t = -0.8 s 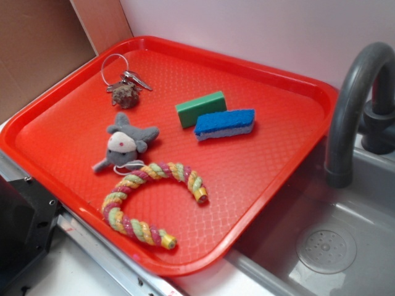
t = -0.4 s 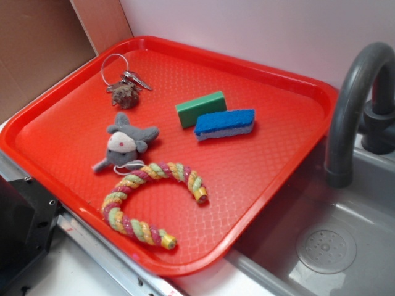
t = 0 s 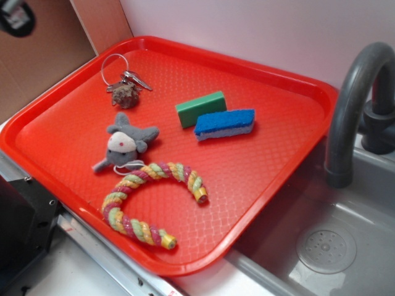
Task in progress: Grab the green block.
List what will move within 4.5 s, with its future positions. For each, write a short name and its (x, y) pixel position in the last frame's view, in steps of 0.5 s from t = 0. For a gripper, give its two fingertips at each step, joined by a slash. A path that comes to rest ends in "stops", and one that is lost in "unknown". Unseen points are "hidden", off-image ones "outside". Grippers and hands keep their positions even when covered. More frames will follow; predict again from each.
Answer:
green block: (201, 109) (201, 109) (201, 109) (201, 109) (201, 110) (201, 111) (203, 112) (204, 113) (179, 96) (155, 65)
blue sponge: (225, 125) (225, 125) (225, 125) (225, 125) (225, 125) (225, 126) (226, 126) (226, 126) (203, 112) (191, 105)
robot's right gripper: outside/(27, 26) (81, 21)/(111, 33) (165, 56)/(186, 73) (193, 81)/(212, 100) (206, 98)/(223, 119) (203, 103)/(222, 125) (204, 108)/(221, 126) (207, 113)/(220, 126) (191, 103)/(203, 114) (162, 60)/(173, 66)

